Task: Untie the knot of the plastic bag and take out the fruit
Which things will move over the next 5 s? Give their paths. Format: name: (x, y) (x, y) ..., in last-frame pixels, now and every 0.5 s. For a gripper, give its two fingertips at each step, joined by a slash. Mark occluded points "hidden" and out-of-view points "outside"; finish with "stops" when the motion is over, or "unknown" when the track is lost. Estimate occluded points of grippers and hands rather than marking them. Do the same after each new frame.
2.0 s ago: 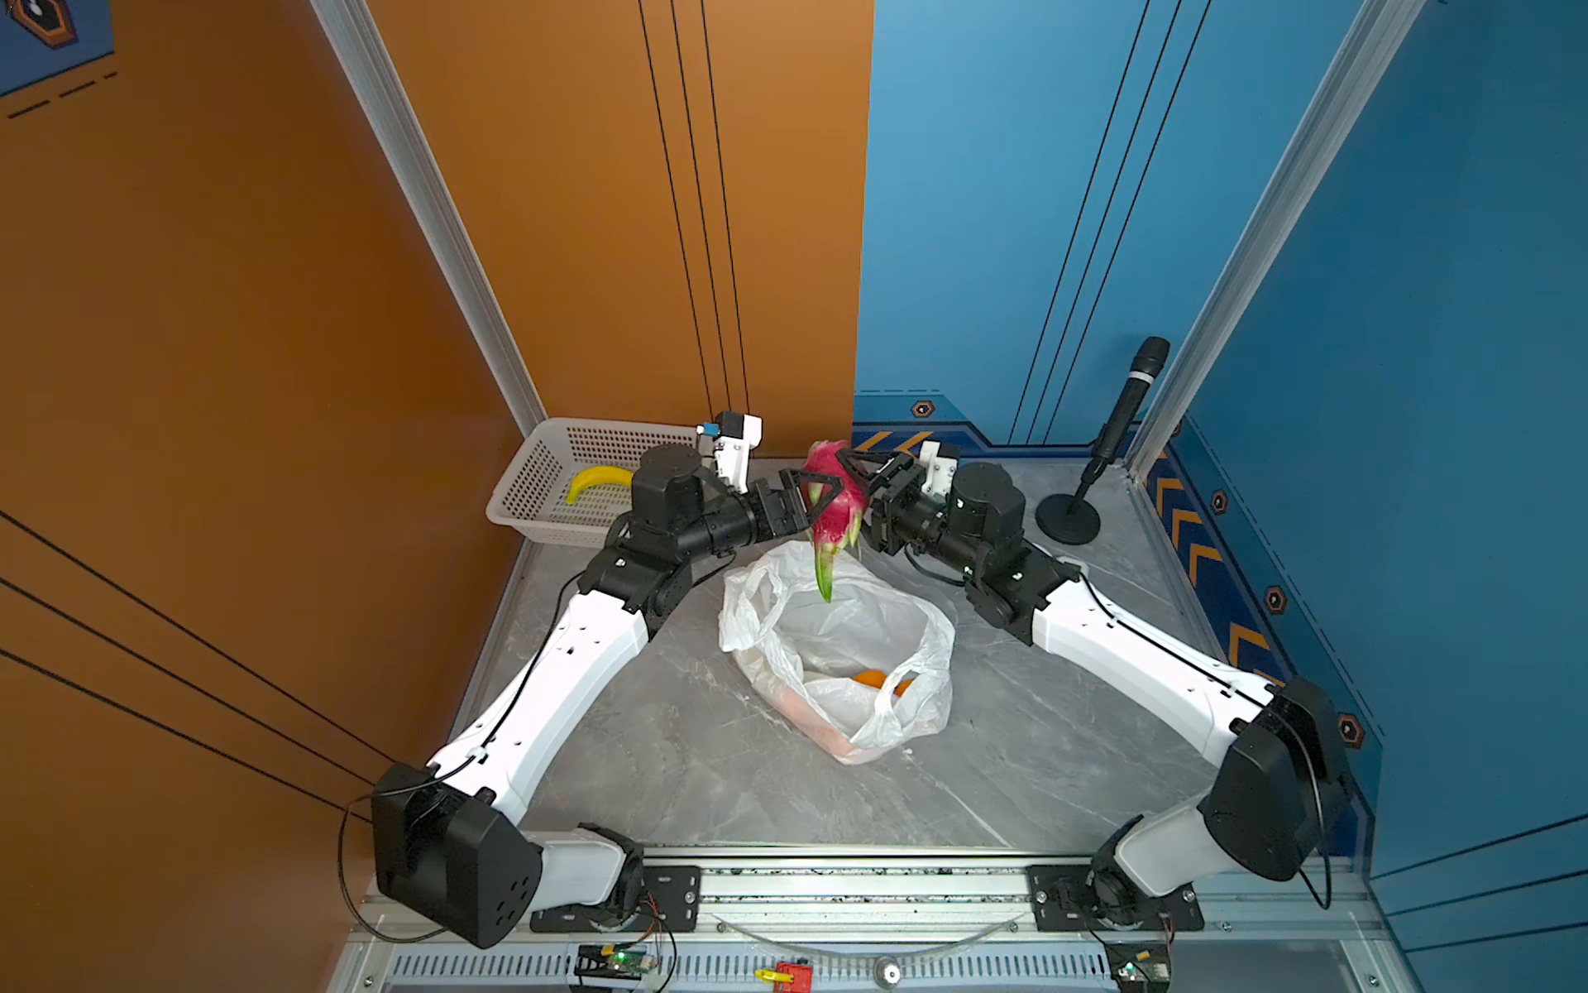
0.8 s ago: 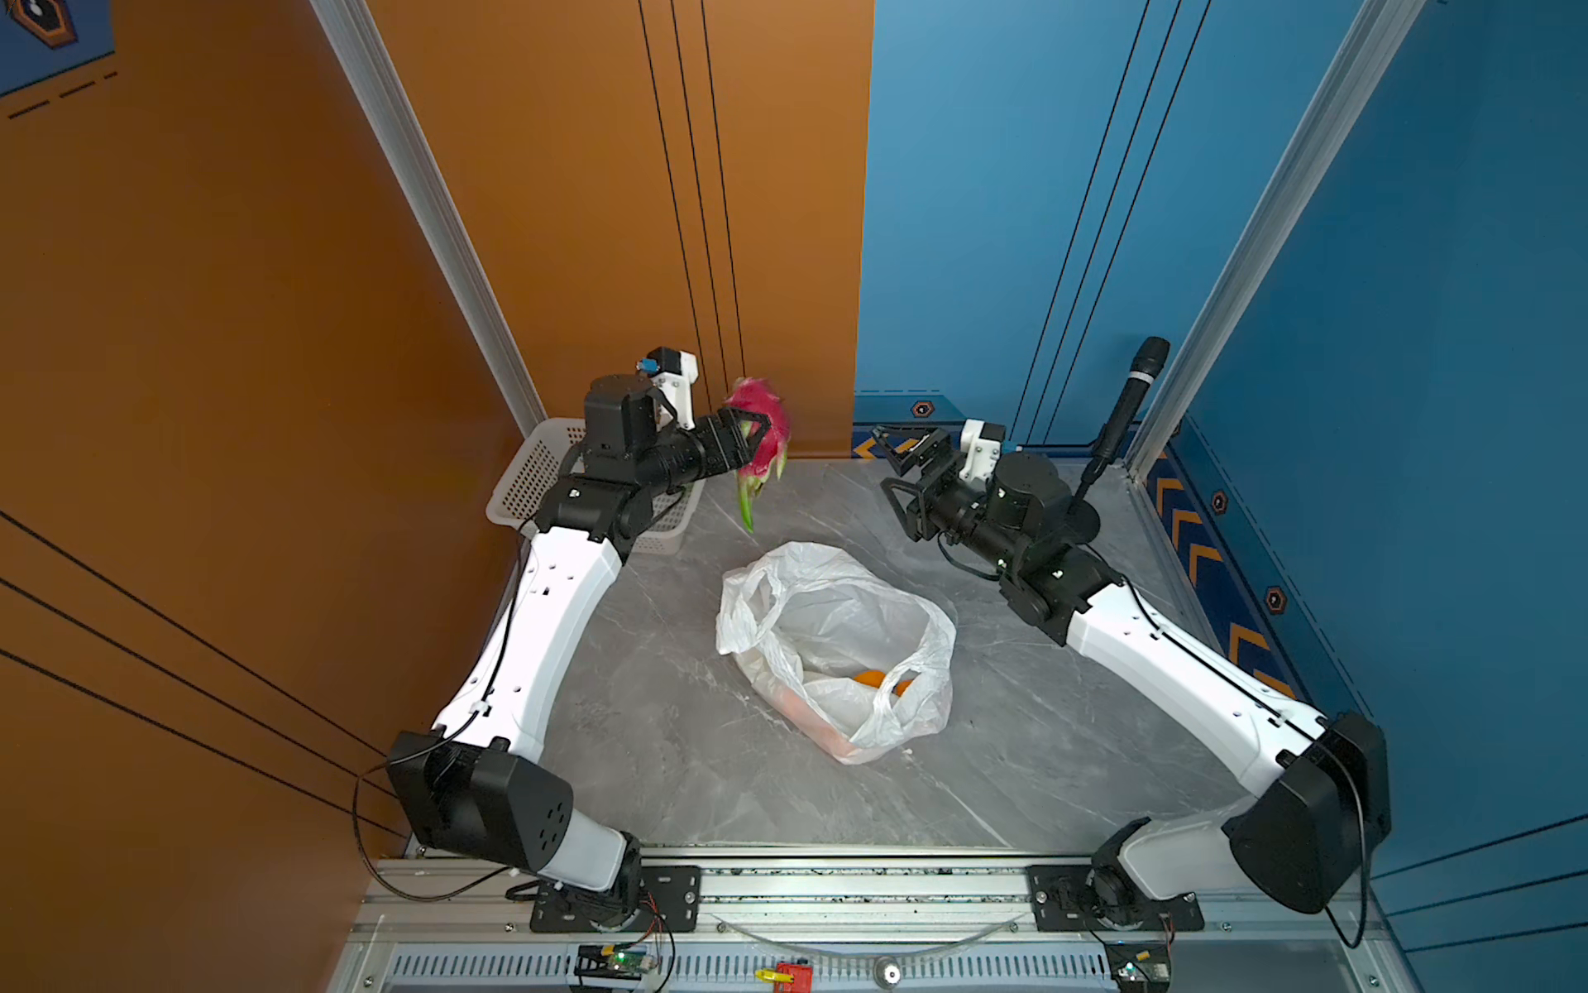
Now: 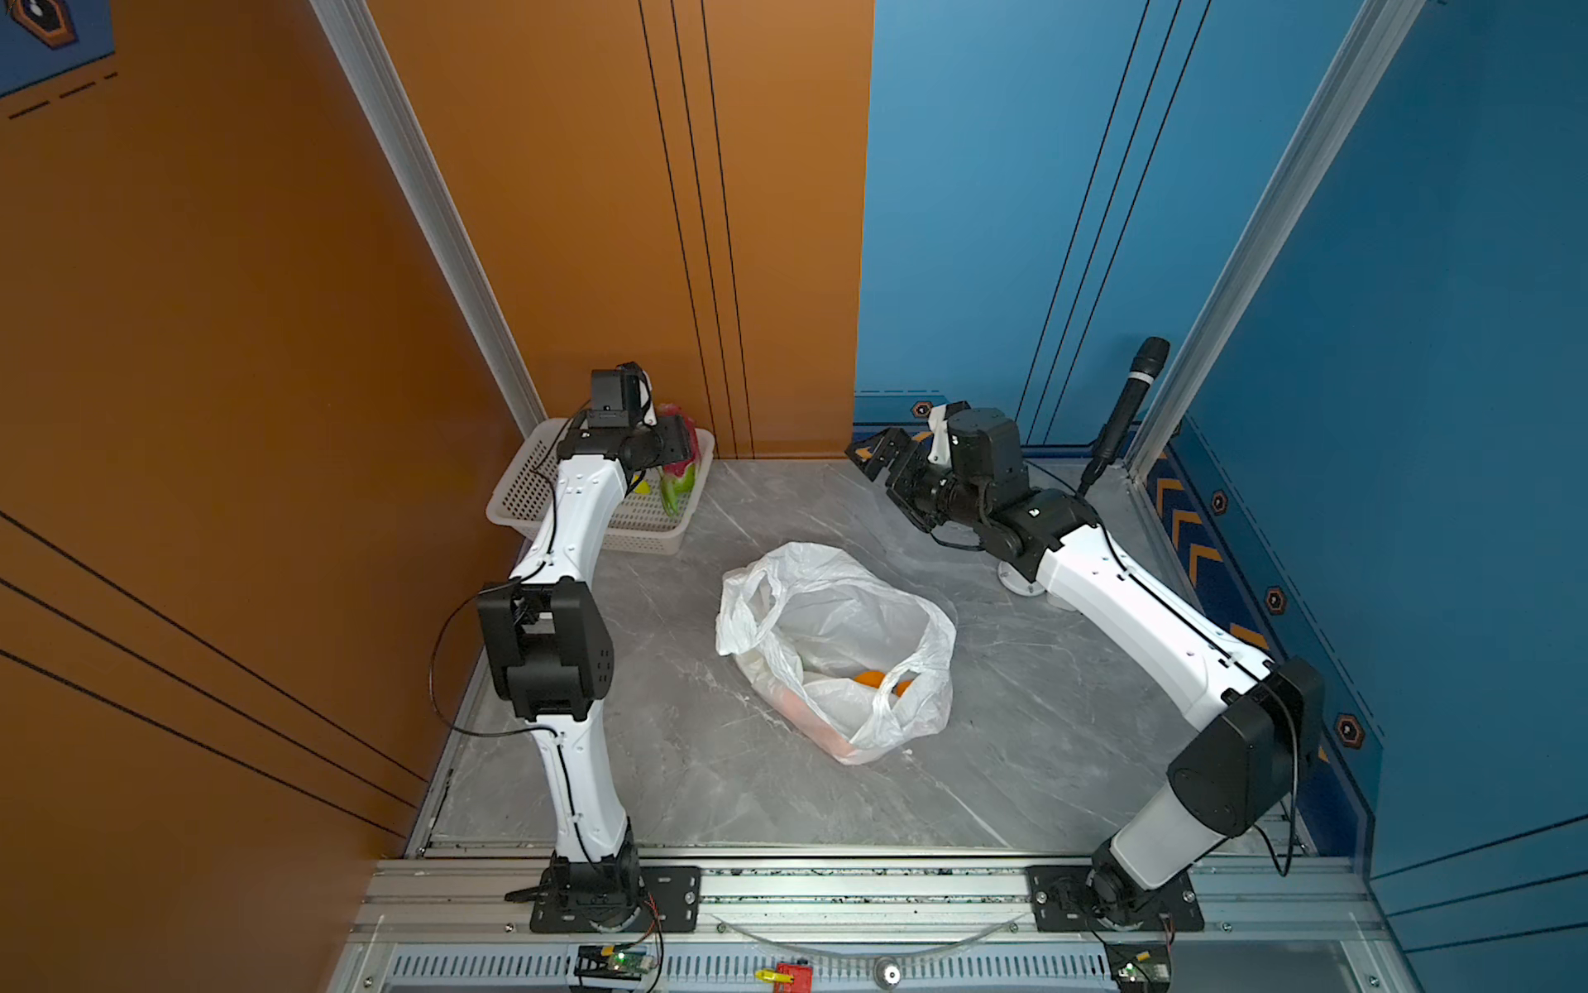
pink dragon fruit: (672, 449) (653, 487) (646, 501) stops
orange tangerine: (868, 688) (868, 688) (868, 688) (868, 688) (868, 688) (868, 688) (868, 688) hidden hidden (801, 693) (797, 695)
orange tangerine: (903, 690) (903, 690) (903, 690) (903, 690) (903, 690) (903, 690) (903, 690) hidden hidden (856, 712) (844, 708)
robot's left gripper: (650, 443)/(685, 435) (628, 480)/(661, 470) (621, 503)/(666, 482) (607, 472)/(655, 446) (661, 482)/(711, 453) (675, 554)/(725, 533) (740, 684)/(785, 674) (752, 695)/(812, 678) (732, 700)/(754, 691) (724, 715)/(724, 714) (717, 714)/(717, 713)
robot's right gripper: (850, 449)/(888, 488) (849, 431)/(892, 465) (844, 439)/(889, 471) (830, 450)/(876, 481) (836, 506)/(874, 524) (826, 588)/(863, 596) (826, 636)/(860, 639) (804, 691)/(832, 691) (797, 713)/(823, 710) (784, 653)/(817, 653) (751, 659)/(794, 652)

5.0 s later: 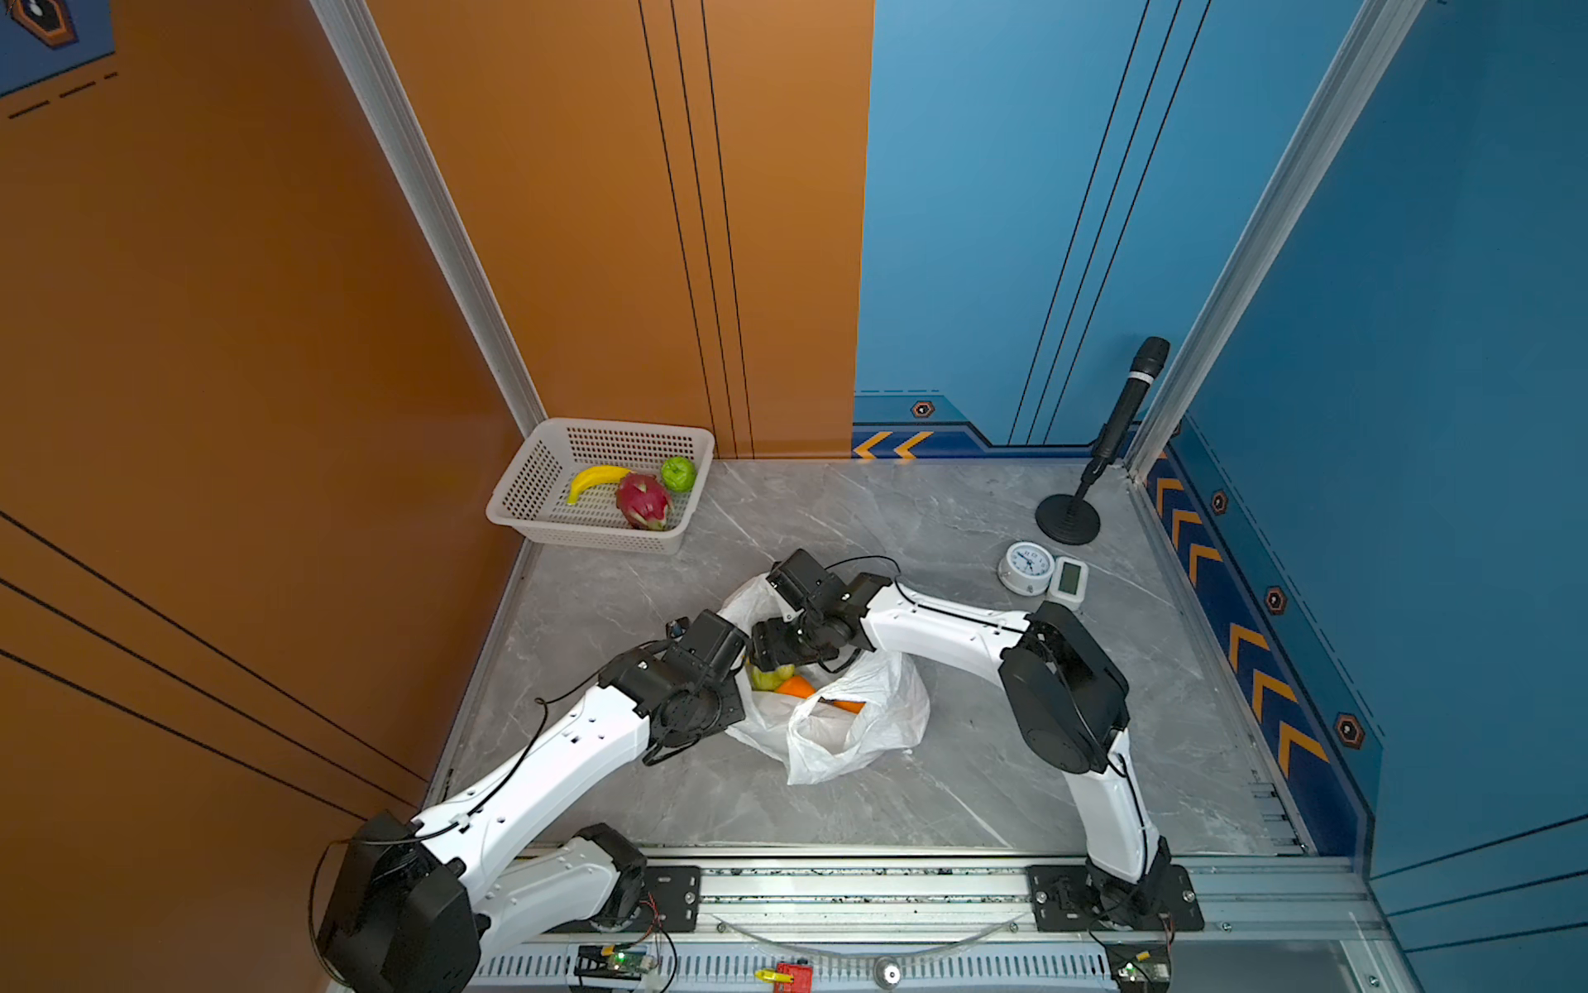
yellow-green pear: (769, 670) (767, 665) (771, 634) (779, 597) (809, 543) (827, 522) (831, 524) (831, 524) (794, 479) (754, 430) (695, 429)
robot's left gripper: (717, 714)/(717, 713) (708, 711)/(709, 711) (712, 700)/(712, 700) (707, 672)/(729, 664) (695, 584)/(755, 592) (759, 519)/(811, 572) (813, 486)/(850, 555) (843, 497)/(864, 546) (842, 476)/(864, 518) (741, 423)/(777, 442) (648, 442)/(684, 445)
robot's right gripper: (751, 659)/(794, 652) (757, 676)/(789, 664) (759, 634)/(791, 627) (760, 603)/(791, 603) (793, 535)/(819, 547) (811, 516)/(833, 533) (811, 520)/(832, 537) (810, 520)/(831, 539) (836, 492)/(865, 523) (877, 470)/(909, 501) (870, 470)/(906, 504)

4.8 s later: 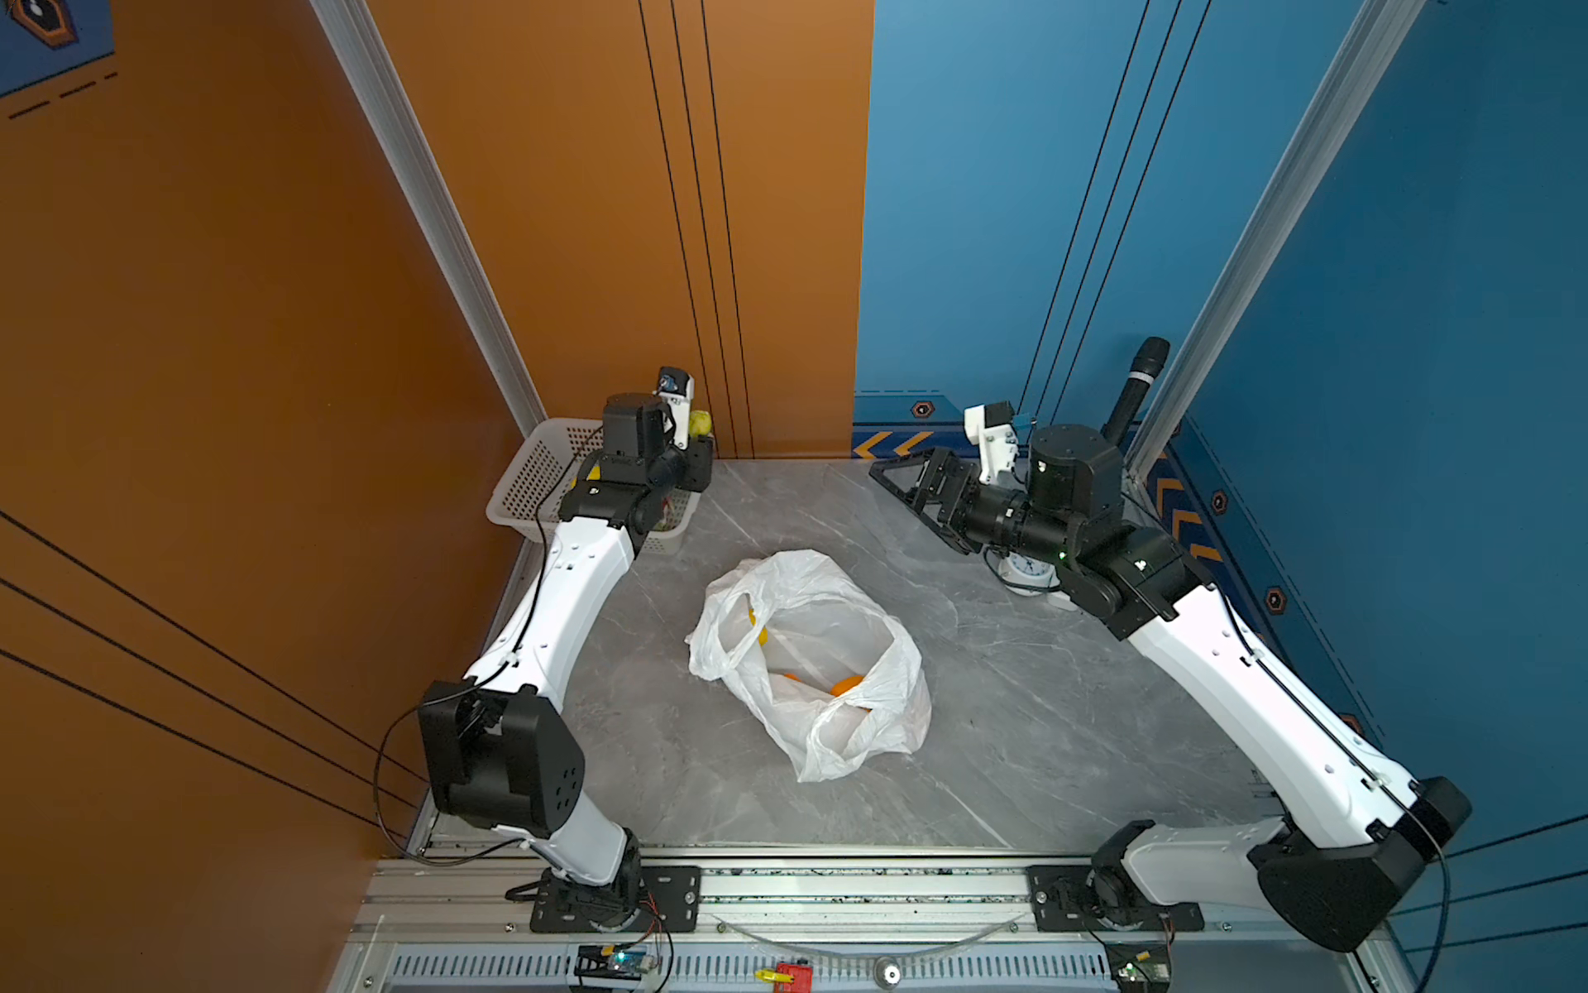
white plastic bag: (814, 663) (814, 663) (814, 663) (814, 663) (814, 663) (814, 663) (814, 663) (814, 667) (804, 674) (790, 685) (783, 686)
yellow-green pear: (695, 429) hidden hidden hidden hidden (603, 521) hidden (603, 521) stops
round yellow fruit: (754, 626) (754, 626) (754, 626) (754, 626) (754, 626) (754, 626) (754, 626) (750, 624) hidden hidden (720, 648)
robot's left gripper: (674, 436)/(709, 442) (620, 460)/(654, 457) (591, 487)/(620, 479) (585, 505)/(614, 493) (577, 504)/(619, 485) (601, 489)/(649, 470) (679, 542)/(734, 535) (701, 631)/(741, 630) (691, 636)/(692, 635) (662, 681)/(667, 680) (656, 681)/(662, 680)
robot's right gripper: (873, 469)/(908, 502) (870, 454)/(903, 493) (847, 420)/(877, 463) (835, 418)/(864, 462) (855, 435)/(886, 478) (868, 493)/(903, 527) (847, 567)/(874, 580) (787, 646)/(816, 645) (765, 653)/(797, 652) (718, 643)/(765, 645) (696, 631)/(740, 636)

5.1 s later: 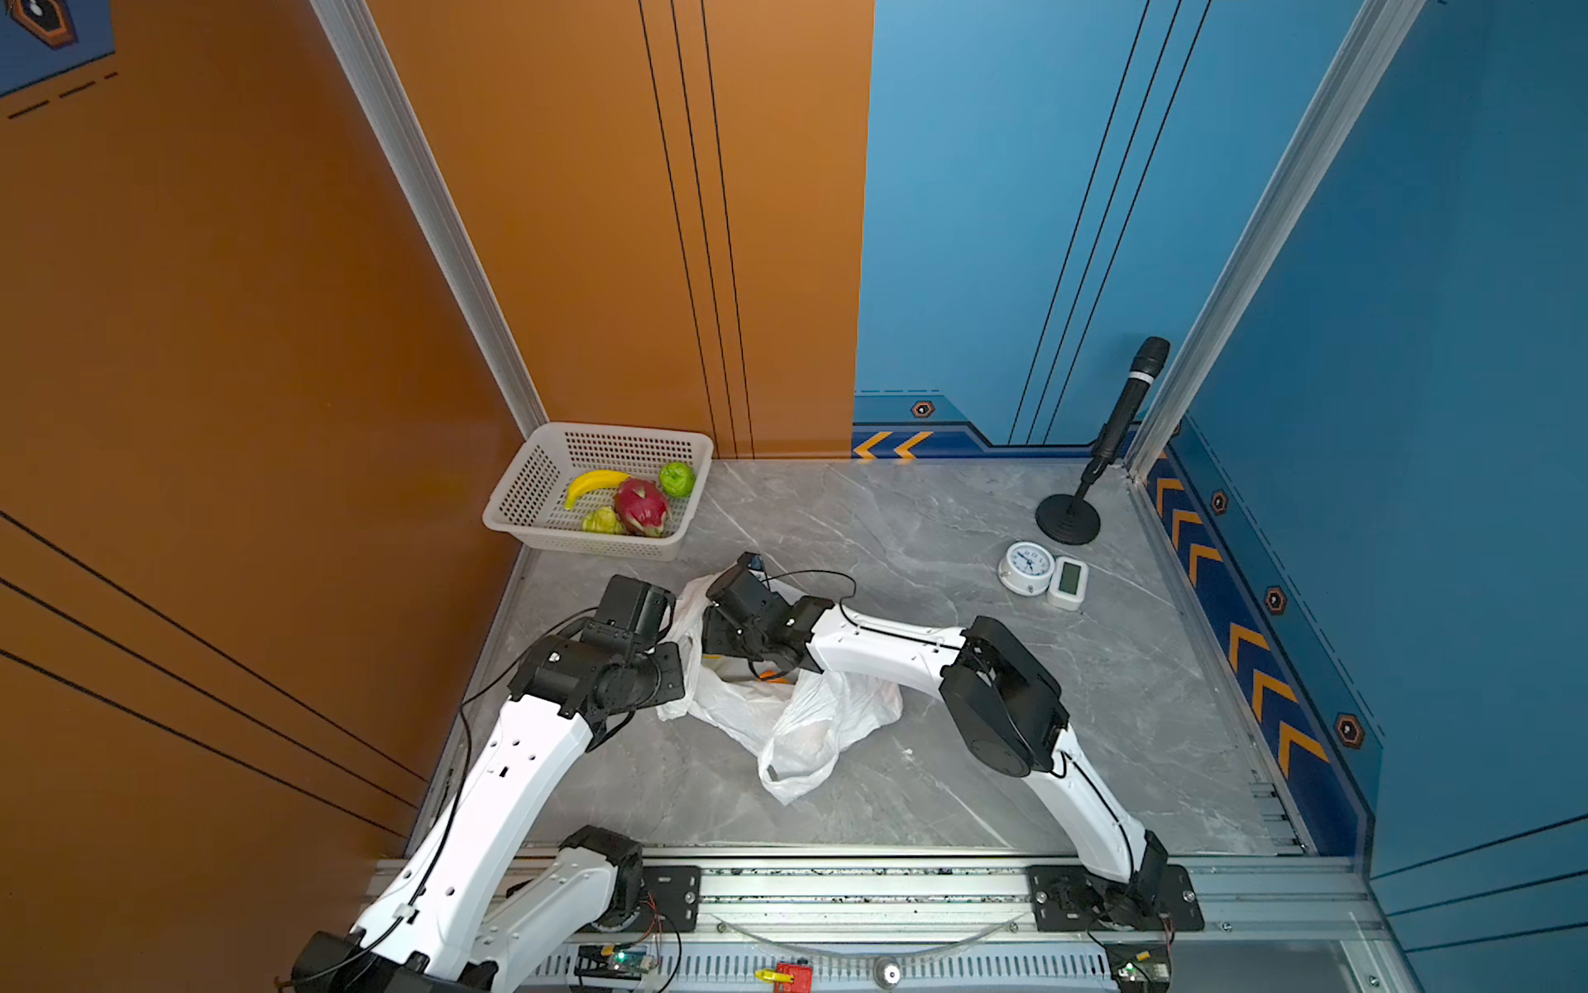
white plastic bag: (782, 685) (785, 664) stops
round yellow fruit: (720, 648) (738, 624) (751, 618) (747, 633) (766, 608) (790, 569) (808, 544) (777, 518) (724, 476) (677, 439) hidden
robot's left gripper: (654, 680)/(660, 678) (650, 671)/(657, 669) (668, 631)/(678, 627) (666, 615)/(693, 609) (663, 591)/(707, 580) (729, 542)/(770, 575) (783, 522)/(819, 589) (809, 527)/(832, 569) (767, 491)/(800, 518) (661, 447)/(697, 440) (630, 477)/(660, 457)
robot's right gripper: (700, 629)/(735, 634) (735, 610)/(761, 617) (746, 627)/(774, 632) (742, 631)/(772, 634) (758, 607)/(788, 614) (797, 553)/(820, 570) (814, 534)/(833, 558) (821, 537)/(837, 561) (829, 516)/(860, 561) (838, 504)/(869, 551) (840, 491)/(873, 539)

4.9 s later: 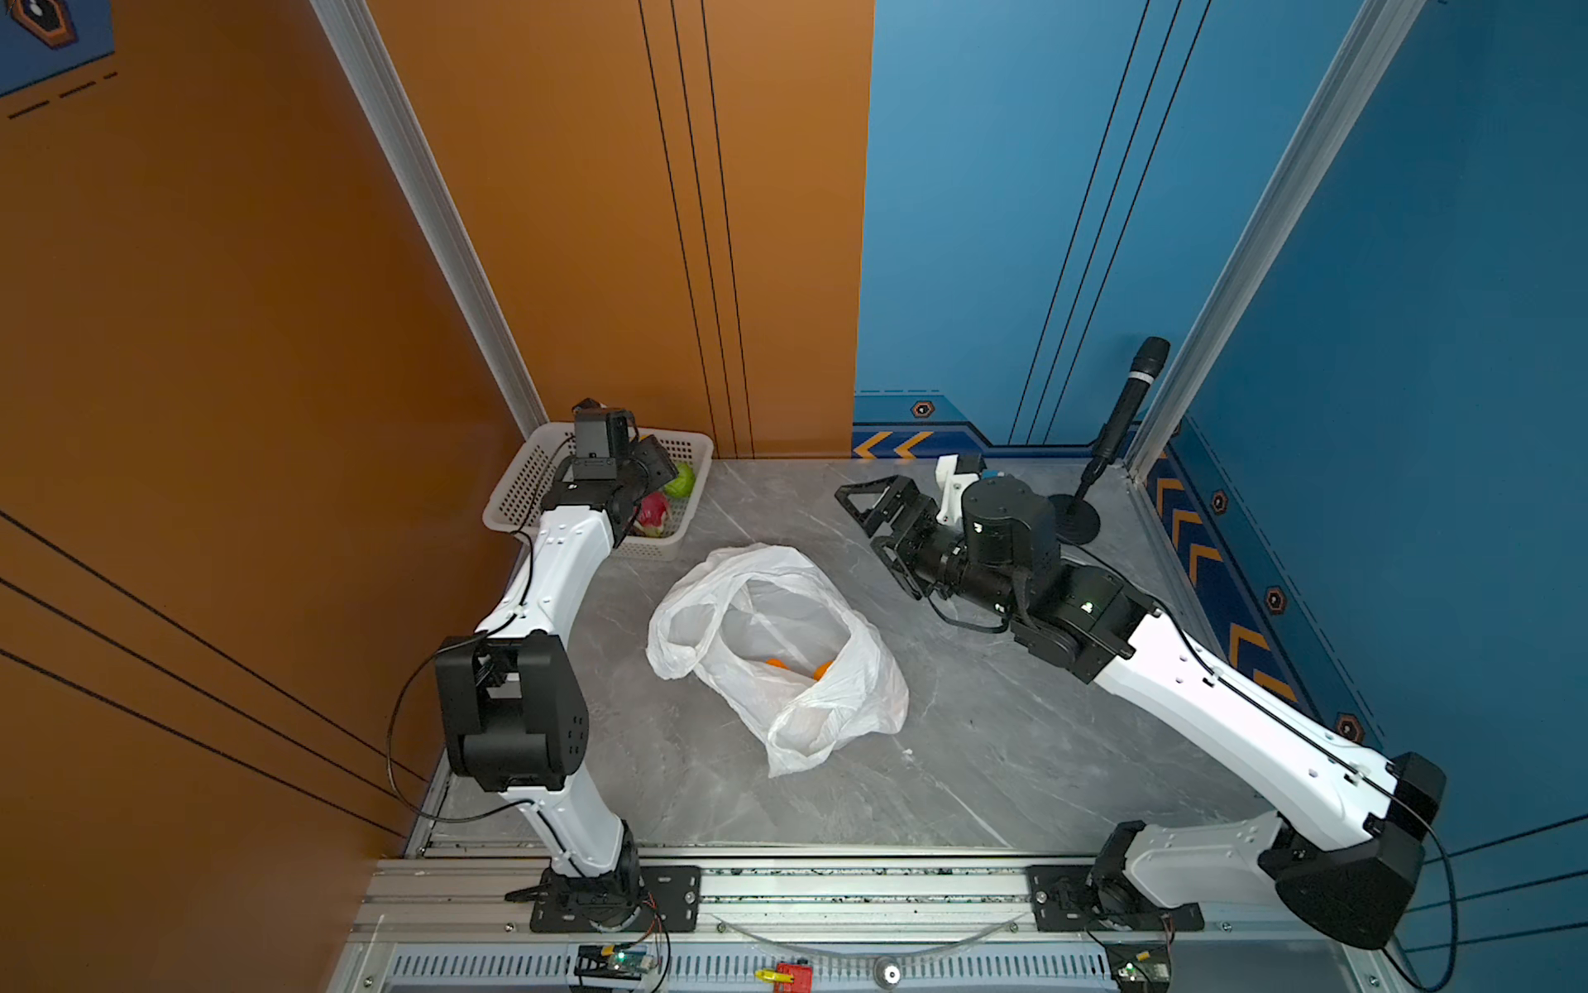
robot's left gripper: (635, 473)/(665, 453) (585, 496)/(613, 475) (551, 511)/(575, 487) (565, 522)/(588, 499) (561, 521)/(586, 493) (545, 497)/(578, 461) (619, 494)/(658, 462) (676, 527)/(725, 503) (648, 656)/(705, 636) (672, 689)/(720, 672) (690, 705)/(720, 695)
robot's right gripper: (840, 493)/(872, 541) (824, 481)/(861, 531) (765, 473)/(807, 523) (747, 472)/(790, 523) (716, 489)/(764, 537) (720, 496)/(772, 541) (762, 528)/(817, 567) (782, 576)/(827, 597) (758, 638)/(792, 644) (765, 717)/(786, 715) (768, 711)/(794, 708)

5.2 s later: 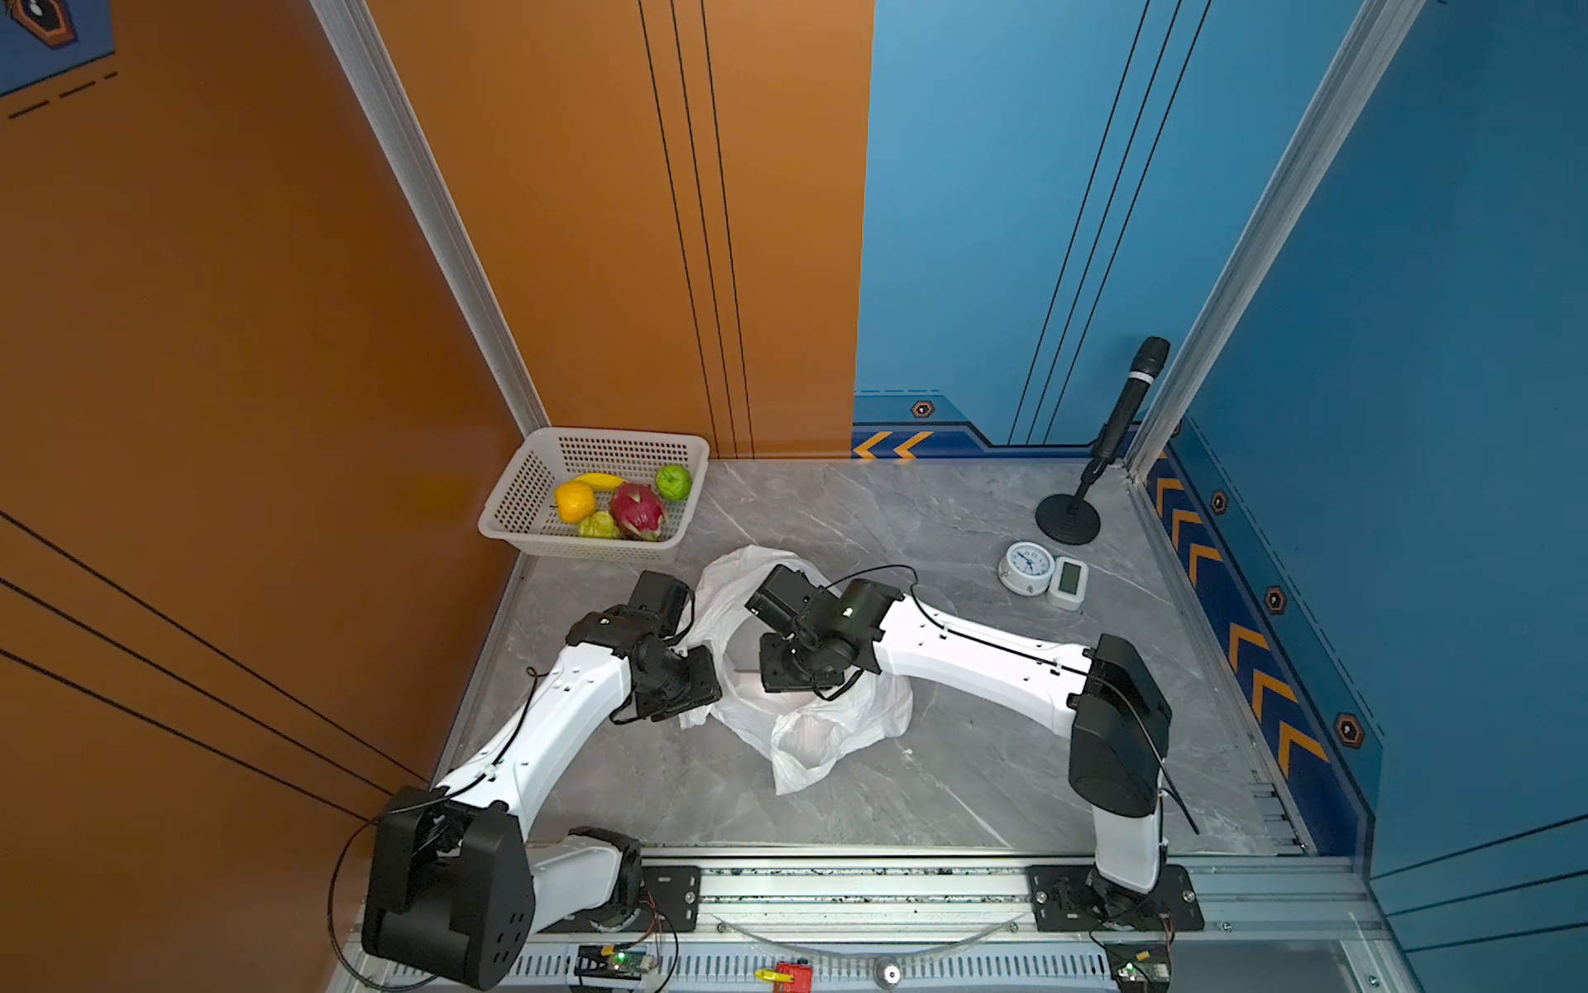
orange tangerine: hidden (779, 678) (777, 680) (777, 680) (777, 680) (777, 680) (776, 670) (774, 654) (770, 643) stops
robot's left gripper: (691, 705)/(720, 694) (692, 707)/(723, 696) (689, 707)/(722, 695) (690, 707)/(723, 695) (690, 707)/(723, 695) (690, 707)/(723, 695) (687, 710)/(720, 699) (691, 712)/(694, 711) (676, 708)/(676, 708) stops
robot's right gripper: (764, 678)/(792, 677) (755, 652)/(795, 655) (754, 672)/(806, 675) (760, 676)/(799, 680) (760, 656)/(802, 664) (764, 673)/(802, 681) (772, 660)/(802, 667) (769, 620)/(798, 632) (796, 612)/(819, 624) (739, 633)/(779, 647) (744, 635)/(795, 659)

